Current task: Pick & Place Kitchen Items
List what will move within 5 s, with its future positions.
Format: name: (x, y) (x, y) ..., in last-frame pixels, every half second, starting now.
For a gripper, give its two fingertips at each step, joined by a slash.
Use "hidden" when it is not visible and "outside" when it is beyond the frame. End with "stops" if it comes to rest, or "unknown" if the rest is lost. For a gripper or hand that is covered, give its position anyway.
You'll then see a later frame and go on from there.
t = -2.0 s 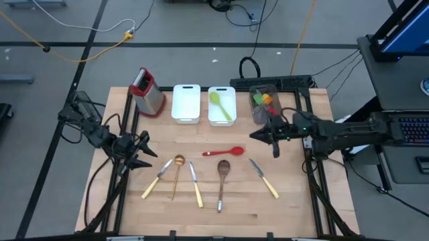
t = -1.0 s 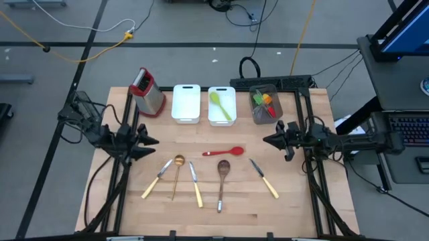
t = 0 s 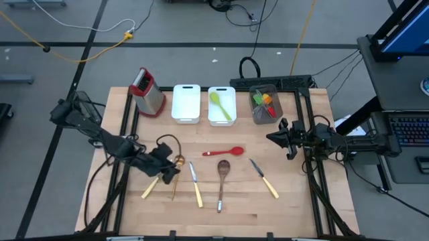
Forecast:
gold metal spoon: (177, 175) (177, 175) (177, 175) (177, 175) (177, 175) (177, 174) (177, 174) (178, 175) (179, 177) (173, 178) (192, 163)
robot's left gripper: (177, 166)/(181, 171) (177, 154)/(183, 157) (177, 153)/(182, 158) (176, 150)/(180, 156) (177, 149)/(180, 155) (177, 152)/(180, 158) (178, 154)/(181, 161) (181, 160)/(182, 160) (180, 161)/(180, 162) (174, 159)/(174, 159) (194, 148)/(194, 148)

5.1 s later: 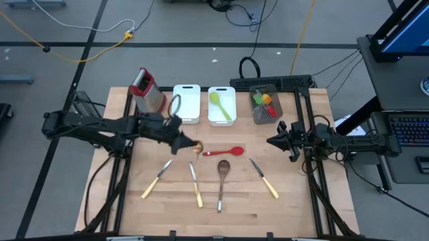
gold metal spoon: (198, 160) (211, 123) (222, 107) (226, 101) (225, 99) (221, 97) (219, 101) (223, 105) stops
robot's left gripper: (198, 142)/(198, 142) (199, 102)/(199, 102) (217, 87)/(217, 87) (216, 96)/(216, 96) (214, 87)/(214, 87) (206, 83)/(206, 83) (210, 91)/(210, 91) (217, 94)/(217, 94) (214, 95)/(214, 95) stops

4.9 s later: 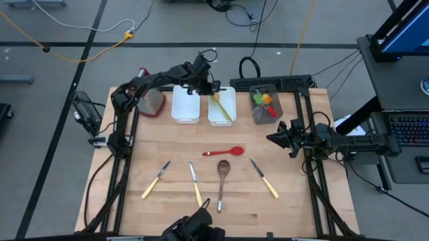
red plastic spoon: (225, 152) (225, 152) (225, 152) (225, 152) (225, 152) (225, 152) (225, 152) (225, 151) (222, 146) (219, 146) (217, 151)
robot's left gripper: (212, 94)/(214, 94) (212, 93)/(216, 93) (211, 113)/(213, 115) (213, 140)/(214, 143) (214, 144)/(215, 150) (213, 143)/(215, 153) (212, 149)/(214, 158) (208, 153)/(209, 158) (207, 152)/(208, 154) (206, 143)/(207, 143) (208, 142)/(208, 142)

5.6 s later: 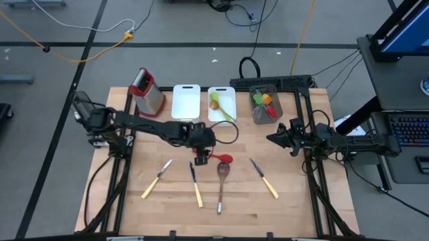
red plastic spoon: (214, 156) (214, 156) (214, 157) (213, 150) (212, 144) stops
robot's left gripper: (211, 142)/(211, 151) (212, 148)/(212, 160) (210, 156)/(210, 159) (211, 152)/(211, 152) (211, 142)/(211, 142) (212, 140)/(212, 140) (223, 136)/(224, 143) (219, 138)/(220, 148) (219, 143)/(219, 146) (219, 144)/(219, 144) (217, 133)/(218, 138)

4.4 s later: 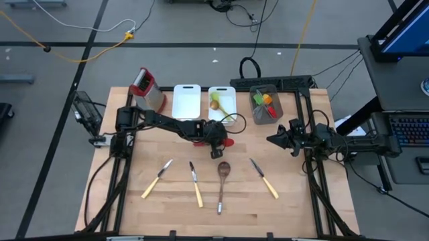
robot's left gripper: (219, 143)/(219, 143) (217, 136)/(218, 140) (200, 137)/(202, 144) (199, 138)/(201, 146) (196, 140)/(199, 149) (203, 142)/(203, 144) (202, 146)/(203, 148) (203, 145)/(204, 147) (204, 146)/(204, 147) (205, 148)/(205, 150) (208, 149)/(208, 151)

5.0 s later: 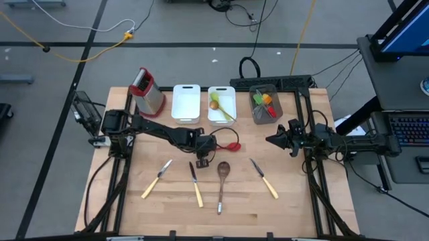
red plastic spoon: (222, 148) (231, 145) (234, 126) (228, 121) (221, 117) (219, 112) (219, 107) (220, 105) (223, 106) stops
robot's left gripper: (208, 149)/(208, 151) (215, 146)/(216, 148) (218, 133)/(219, 135) (211, 128)/(212, 129) (207, 126)/(209, 127) (207, 126)/(209, 127) (213, 114)/(215, 114) (222, 113)/(224, 112) (224, 117)/(226, 116) (225, 112)/(228, 110) (222, 110)/(228, 106)
robot's right gripper: (266, 139)/(266, 139) (266, 139)/(266, 139) (266, 139)/(266, 139) (266, 139)/(266, 139) (266, 142)/(266, 142) (264, 148)/(264, 148) stops

